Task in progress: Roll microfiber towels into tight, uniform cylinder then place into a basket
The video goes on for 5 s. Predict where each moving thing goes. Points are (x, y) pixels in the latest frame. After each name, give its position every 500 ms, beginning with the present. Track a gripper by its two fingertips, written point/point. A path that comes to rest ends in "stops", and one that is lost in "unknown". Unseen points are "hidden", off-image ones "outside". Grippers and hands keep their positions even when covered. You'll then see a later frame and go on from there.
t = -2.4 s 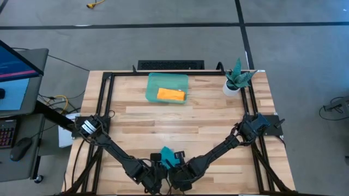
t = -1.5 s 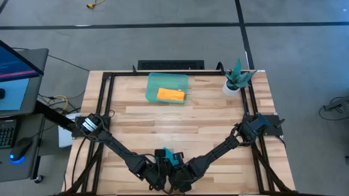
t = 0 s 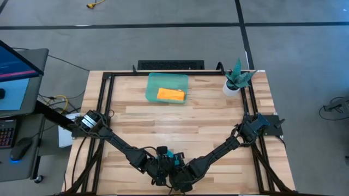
robot's left gripper: (170, 162)/(169, 168) (170, 162)/(170, 168) (168, 161)/(168, 167) (168, 161)/(169, 166) (168, 160)/(169, 166) (169, 158)/(170, 164) (163, 158)/(164, 164) (163, 163)/(162, 168) (166, 157)/(166, 162) (169, 151)/(168, 155) (163, 161)/(163, 162)
robot's right gripper: (177, 174)/(177, 173) (181, 174)/(180, 170) (185, 175)/(185, 172) (176, 177)/(175, 175) (177, 163)/(177, 160) (180, 161)/(181, 159) (182, 161)/(182, 159) (182, 161)/(182, 159) (182, 161)/(182, 159) (182, 162)/(182, 160) (182, 169)/(182, 167)

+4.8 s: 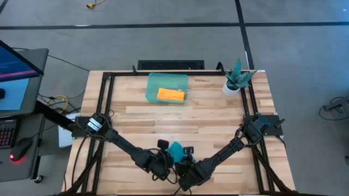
teal microfiber towel: (178, 156) (174, 160) (171, 163) (169, 164) (168, 164) (168, 163) (168, 163) (167, 163) stops
robot's left gripper: (168, 155)/(168, 156) (153, 172)/(153, 172) (155, 169)/(155, 170) (157, 169)/(157, 170) (158, 169)/(158, 170) (158, 170)/(158, 170) (158, 170)/(158, 170) (157, 167)/(158, 172) (158, 159)/(158, 165) (155, 171)/(154, 177) (160, 165)/(159, 171)
robot's right gripper: (183, 164)/(183, 161) (184, 180)/(184, 178) (181, 175)/(181, 173) (176, 179)/(173, 175) (175, 172)/(172, 166) (174, 169)/(173, 164) (174, 167)/(174, 167) stops

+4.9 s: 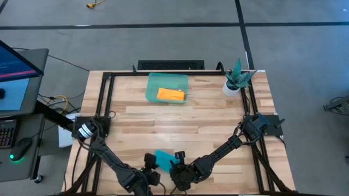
teal microfiber towel: (165, 162) (167, 161) (168, 160) (169, 159) (170, 158) (170, 158) (170, 158) (170, 158) (171, 156) (172, 155) (174, 151)
robot's left gripper: (158, 167)/(157, 173) (161, 157)/(161, 162) (160, 154)/(160, 160) (159, 156)/(160, 161) (158, 156)/(160, 162) (159, 157)/(161, 162) (159, 157)/(161, 162) (160, 155)/(162, 161) (162, 153)/(164, 158) (164, 153)/(166, 158) (165, 150)/(168, 154)
robot's right gripper: (174, 168)/(174, 168) (174, 169)/(174, 168) (175, 171)/(175, 169) (178, 172)/(177, 166) (176, 177)/(175, 172) (172, 170)/(172, 166) (173, 160)/(173, 156) (176, 160)/(177, 157) (179, 166)/(179, 163) (195, 150)/(196, 147) (189, 147)/(190, 145)

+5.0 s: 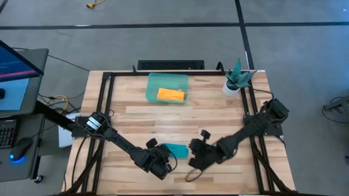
robot's left gripper: (165, 150)/(168, 154) (165, 150)/(168, 155) (165, 150)/(168, 155) (165, 149)/(168, 154) (161, 148)/(163, 153) (136, 143)/(138, 147) (141, 141)/(141, 141) (150, 142)/(151, 143) (164, 148)/(166, 155) (168, 148)/(169, 155) (171, 151)/(171, 152)
robot's right gripper: (189, 147)/(190, 145) (180, 147)/(182, 141) (180, 155)/(183, 146) (181, 157)/(184, 150) (183, 155)/(183, 154) (185, 152)/(185, 151) stops

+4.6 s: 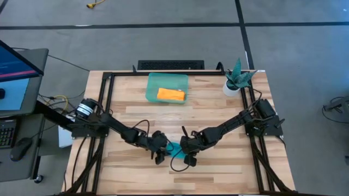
teal microfiber towel: (178, 151) (177, 149) (174, 133) (173, 101) (172, 88) (171, 82) (171, 81) (173, 81) (174, 82) (177, 83) (178, 84)
robot's left gripper: (169, 147)/(171, 154) (171, 151)/(171, 151) (168, 137)/(168, 137) (166, 104)/(166, 104) (163, 81)/(164, 81) (163, 81)/(164, 81) (162, 82)/(162, 82) (157, 76)/(159, 79) (150, 67)/(152, 71) (145, 75)/(147, 78) (144, 85)/(146, 89)
robot's right gripper: (186, 152)/(186, 152) (186, 150)/(186, 150) (182, 137)/(182, 137) (178, 103)/(178, 103) (179, 83)/(179, 83) (179, 83)/(179, 83) (179, 83)/(179, 83) (182, 85)/(183, 84) (182, 86)/(183, 82) (186, 88)/(188, 81) (185, 90)/(186, 83)

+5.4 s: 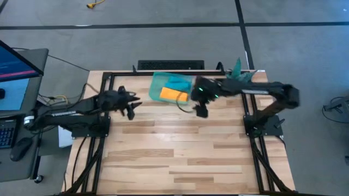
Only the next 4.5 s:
robot's left gripper: (141, 97)/(142, 101) (134, 105)/(134, 109) (136, 108)/(137, 112) stops
robot's right gripper: (191, 108)/(192, 100) (207, 120)/(206, 110) (216, 121)/(214, 111) stops

